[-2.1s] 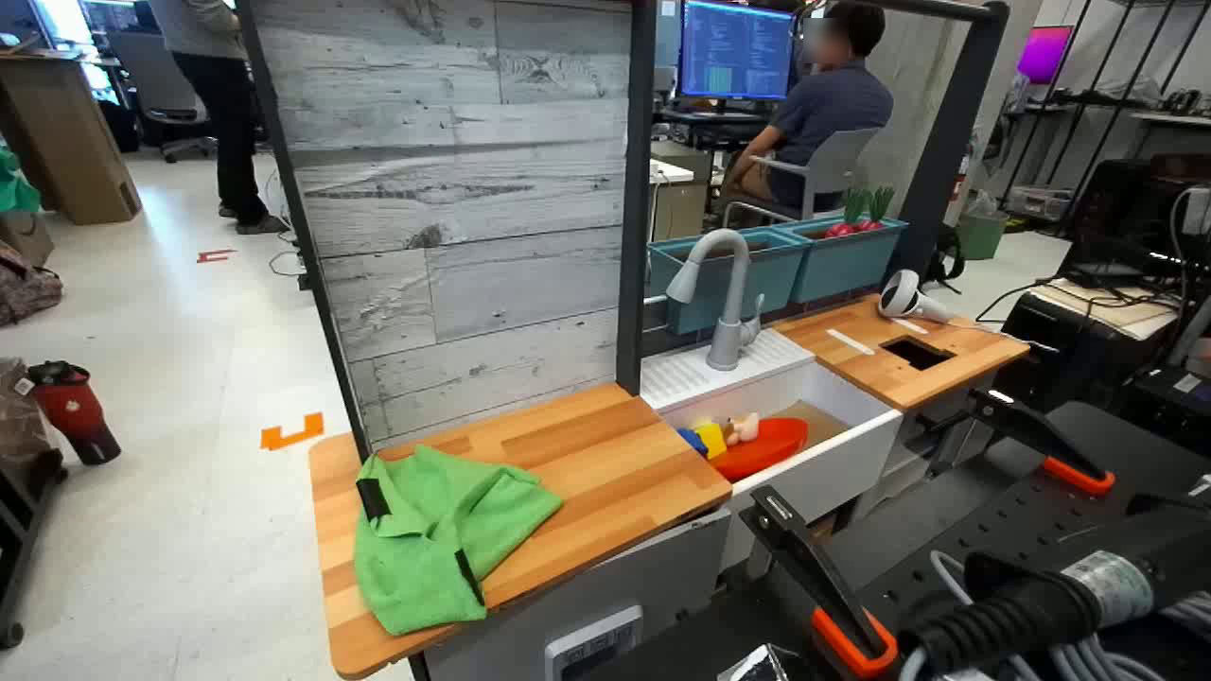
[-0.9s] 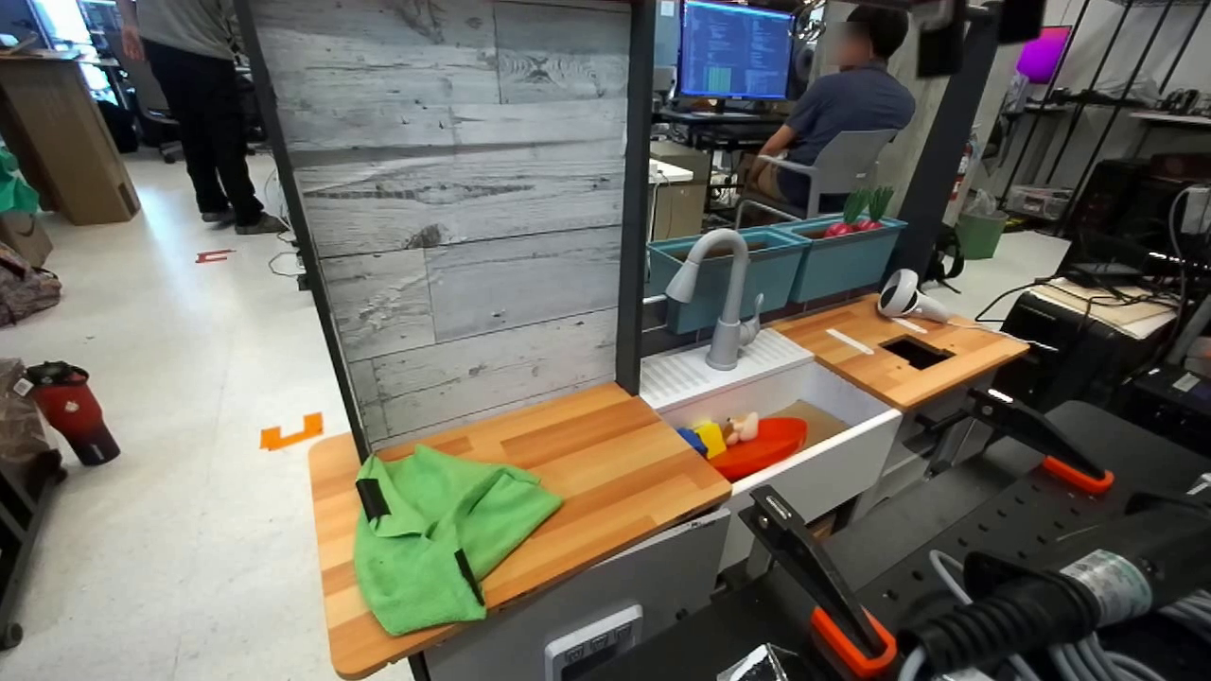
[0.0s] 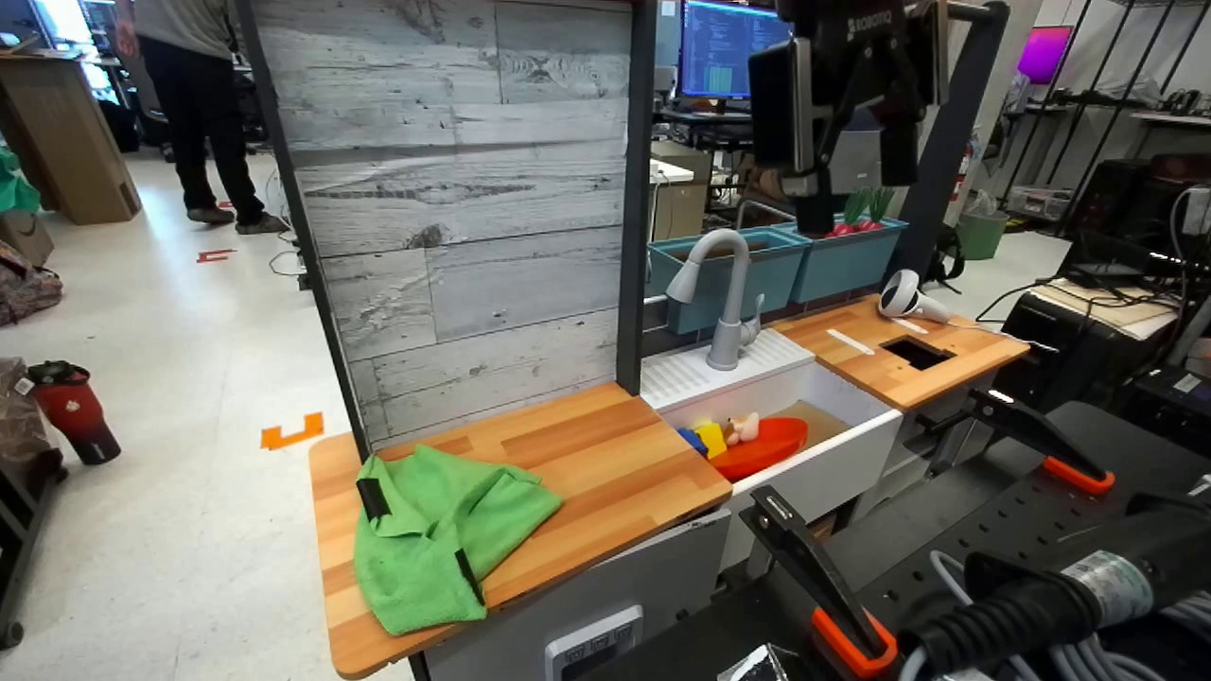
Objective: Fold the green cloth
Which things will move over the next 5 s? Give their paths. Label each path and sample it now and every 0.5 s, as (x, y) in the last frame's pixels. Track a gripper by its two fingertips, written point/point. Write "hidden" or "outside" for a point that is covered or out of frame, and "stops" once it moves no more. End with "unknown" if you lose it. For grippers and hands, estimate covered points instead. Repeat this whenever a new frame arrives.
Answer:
green cloth: (441, 533) (441, 533) (441, 533) (441, 533) (441, 533) (441, 533) (441, 533) (442, 539) (449, 539) (471, 499) (505, 426)
gripper: (897, 184)/(821, 229) (759, 273)/(686, 317) (632, 425)/(557, 487) (633, 429)/(559, 489) (578, 463)/(495, 525) (528, 504)/(441, 566) (484, 535)/(401, 594) (448, 574)/(415, 599) (432, 575)/(428, 578) (429, 460)/(425, 463) (521, 295)/(516, 296)

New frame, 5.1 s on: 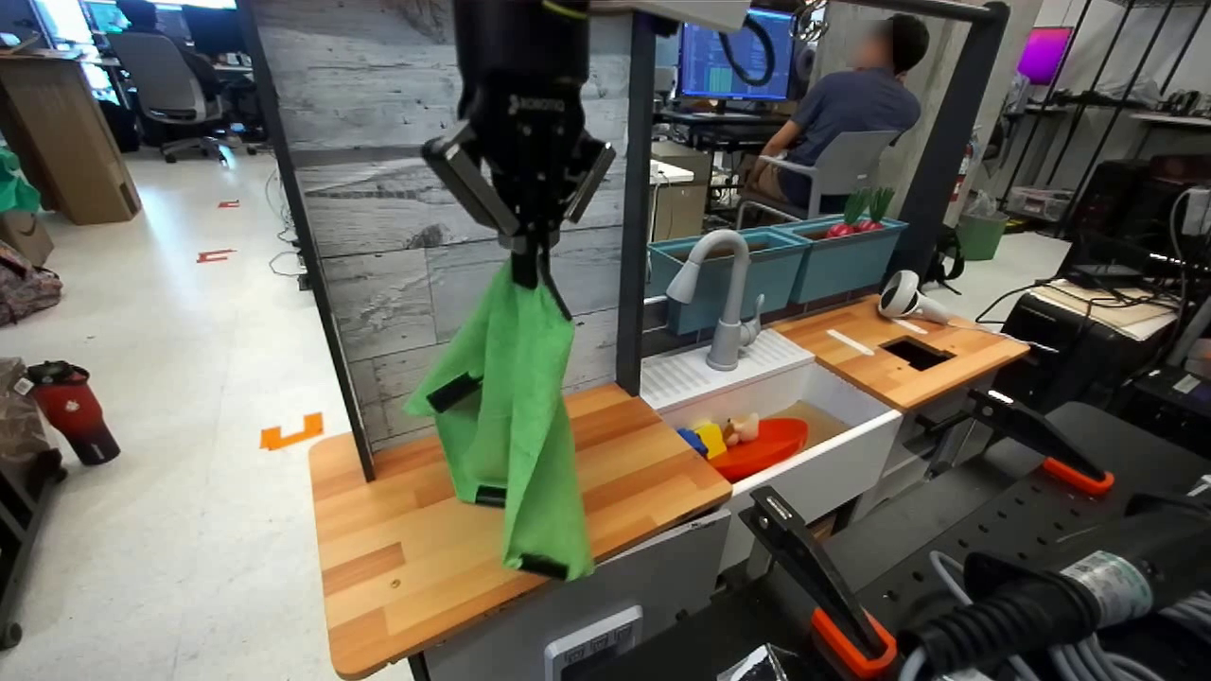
green cloth: (509, 416) (640, 354) (694, 335) (702, 365) (682, 425) (610, 467) (553, 472) (547, 488) (554, 498) (562, 501) (567, 501)
gripper: (537, 280)/(533, 282) (663, 218)/(659, 219) (743, 188)/(739, 188) (750, 237)/(747, 237) (676, 295)/(673, 296) (546, 334)/(542, 335) (488, 308)/(484, 309) (516, 380)/(513, 381) (568, 435)/(565, 436) (619, 445)/(604, 454) (640, 438)/(590, 467)

